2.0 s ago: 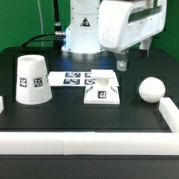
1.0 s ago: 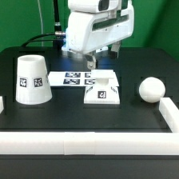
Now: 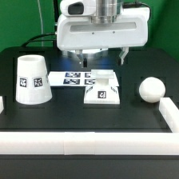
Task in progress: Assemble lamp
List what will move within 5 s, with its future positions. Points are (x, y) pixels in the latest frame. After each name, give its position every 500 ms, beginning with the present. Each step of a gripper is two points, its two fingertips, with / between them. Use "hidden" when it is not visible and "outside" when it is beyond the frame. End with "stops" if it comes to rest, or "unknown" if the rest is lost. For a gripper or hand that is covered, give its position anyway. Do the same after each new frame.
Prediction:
white lamp base: (102, 89) (102, 89) (102, 89) (101, 89) (101, 89) (110, 98) (127, 114) (145, 120) (152, 122) stops
gripper: (87, 67)/(116, 65) (85, 70)/(115, 69) (86, 79)/(115, 78) (90, 78)/(112, 77) (90, 78)/(112, 77) (97, 86)/(121, 85) (112, 101)/(140, 99) (137, 112)/(167, 109) (139, 112)/(169, 109) (135, 111)/(173, 108) (124, 85)/(158, 83)

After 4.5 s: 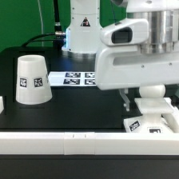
white lamp bulb: (152, 90) (152, 90) (152, 90) (152, 90) (152, 90) (152, 90) (152, 90) (152, 90) (150, 90) (150, 80) (152, 61)
gripper: (135, 111)/(173, 108) (124, 85)/(158, 83) (132, 82)/(164, 80) (132, 80)/(165, 78) (136, 78)/(168, 77) (140, 77)/(172, 77) (139, 82)/(170, 82) (135, 89)/(165, 90) (138, 90)/(162, 91) (138, 89)/(163, 89) (136, 65)/(163, 62)

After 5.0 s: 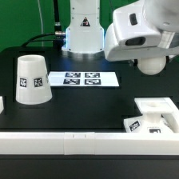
white lamp bulb: (152, 61) (156, 67) (148, 57) (147, 59) (153, 53) (155, 51) (155, 53) (157, 62) (158, 69) (160, 74) (158, 77)
gripper: (136, 65)/(163, 62) (140, 71)/(168, 68) (133, 62)/(162, 57) (132, 61)/(162, 57) (140, 50)/(169, 48) (140, 47)/(170, 46) (139, 48)/(168, 49) (143, 57)/(171, 57) (146, 64)/(173, 64) (146, 69)/(173, 68) (144, 73)/(171, 72)

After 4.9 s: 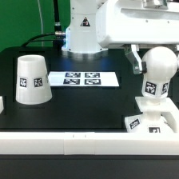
gripper: (145, 73)/(171, 72) (142, 73)/(173, 72) (142, 59)/(175, 59) (143, 57)/(175, 57) (144, 66)/(175, 62) (143, 72)/(174, 65) (146, 72)/(171, 66) (144, 71)/(174, 66) (138, 70)/(174, 69) (139, 70)/(171, 70) (144, 69)/(170, 72)

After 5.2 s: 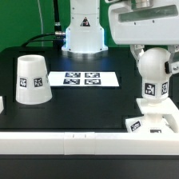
gripper: (146, 69)/(170, 72) (139, 70)/(177, 70) (137, 72)/outside (141, 70)/(177, 64) (147, 70)/(173, 63) (152, 72)/(164, 65) (158, 75)/(154, 68) (160, 74)/(150, 69) (159, 74)/(150, 69) (153, 75)/(163, 69) (147, 75)/(169, 70)

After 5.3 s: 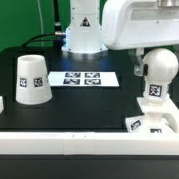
white lamp bulb: (159, 79) (158, 80) stops
gripper: (145, 74)/(172, 71) (138, 75)/(172, 72) (140, 75)/(175, 76) (144, 75)/(175, 77) (140, 76)/outside (140, 76)/outside (141, 77)/(177, 71) (147, 77)/(170, 70) (159, 78)/(164, 71) (163, 79)/(156, 71) (166, 79)/(149, 72)

